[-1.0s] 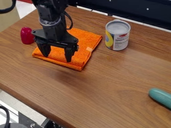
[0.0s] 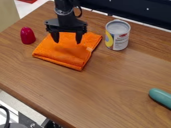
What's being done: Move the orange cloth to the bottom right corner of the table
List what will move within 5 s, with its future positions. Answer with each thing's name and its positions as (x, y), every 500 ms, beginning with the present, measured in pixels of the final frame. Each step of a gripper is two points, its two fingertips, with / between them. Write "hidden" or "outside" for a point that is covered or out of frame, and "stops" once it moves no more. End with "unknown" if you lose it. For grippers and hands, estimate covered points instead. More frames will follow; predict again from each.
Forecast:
orange cloth: (68, 48) (68, 48) (68, 48) (68, 53) (69, 61) (72, 69) (77, 77) (78, 83) (77, 87) stops
black robot gripper: (57, 43)/(78, 44) (62, 43)/(72, 42) (67, 48)/(70, 48) (67, 53)/(70, 53) (67, 61)/(70, 61) (70, 69)/(73, 69) (75, 76)/(79, 76) (76, 82)/(80, 82) (76, 86)/(79, 86) (72, 76)/(77, 76) (68, 65)/(73, 65)

